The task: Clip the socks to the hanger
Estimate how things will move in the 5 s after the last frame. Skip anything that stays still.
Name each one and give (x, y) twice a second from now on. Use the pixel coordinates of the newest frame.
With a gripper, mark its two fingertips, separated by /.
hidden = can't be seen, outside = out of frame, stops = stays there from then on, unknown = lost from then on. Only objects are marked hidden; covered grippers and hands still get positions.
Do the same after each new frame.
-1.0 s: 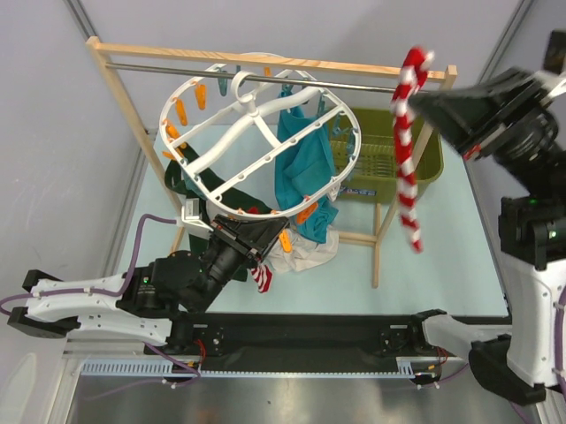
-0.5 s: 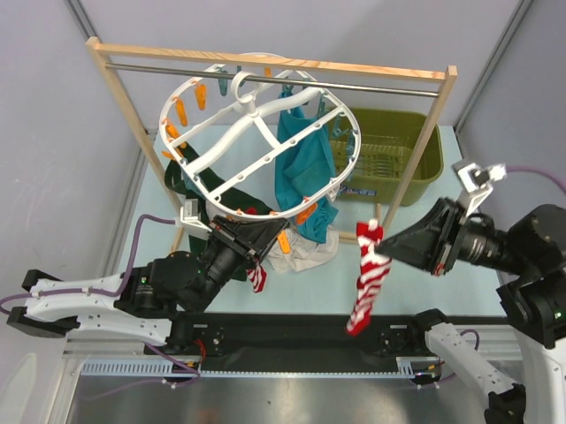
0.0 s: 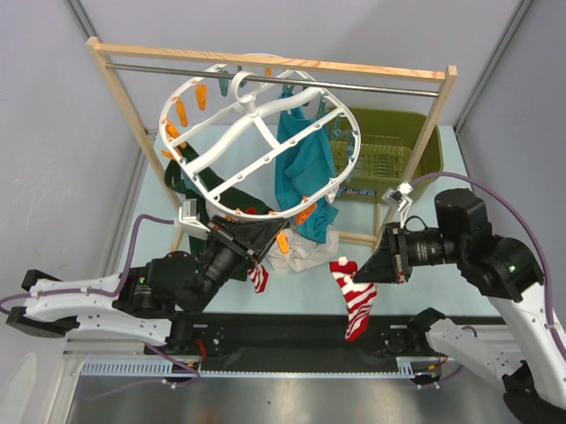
red and white striped sock: (356, 297) (329, 299) (310, 297) (315, 293) (311, 290) (312, 285) (306, 279) (308, 276) (310, 268) (316, 250) (309, 233)
round white clip hanger: (259, 137) (260, 137) (261, 137) (262, 138) (263, 138) (264, 138) (265, 137) (268, 135) (271, 136) (269, 135) (267, 133)
orange clip: (281, 240) (285, 241) (288, 241) (288, 241) (289, 241) (290, 241) (290, 240) (291, 234) (294, 221) (301, 214) (310, 208)
robot's left gripper: (284, 224)/(284, 221) (289, 224)/(290, 221) (290, 224)/(291, 222) (291, 225)/(292, 222) (292, 225)/(293, 222) (293, 225)/(294, 222) (292, 225)/(293, 222) (292, 230)/(294, 223) (290, 242)/(297, 230) (285, 243)/(289, 232) (287, 226)/(297, 227)
robot's right gripper: (354, 277)/(354, 277) (320, 295)/(320, 295) (304, 277)/(304, 277) (310, 271)/(310, 271) (307, 268)/(307, 268) (307, 261)/(307, 261) (302, 256)/(302, 256) (301, 252)/(301, 252) (305, 244)/(305, 244) (313, 227)/(313, 227) (314, 210)/(320, 207)

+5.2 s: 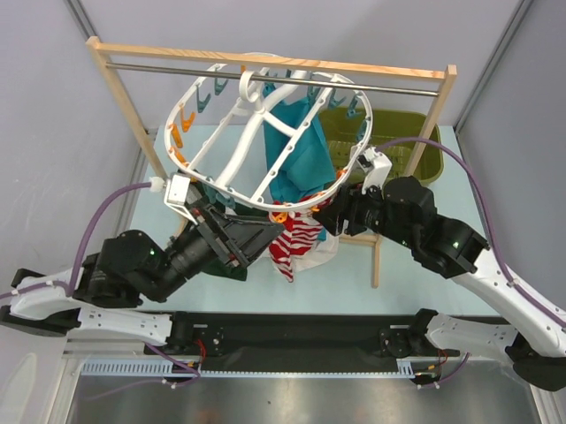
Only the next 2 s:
red and white striped sock: (306, 226) (306, 233) (308, 240) (308, 244) (313, 239)
orange clip: (314, 205) (310, 209) (306, 213) stops
robot's left gripper: (265, 219)/(281, 224) (194, 217)/(214, 220) (227, 250)/(244, 258) (263, 278)/(275, 293) (266, 277)/(270, 293)
robot's right gripper: (315, 214)/(332, 209) (334, 238)/(361, 230) (341, 263)/(362, 258) (335, 269)/(354, 268) (327, 272)/(345, 270)

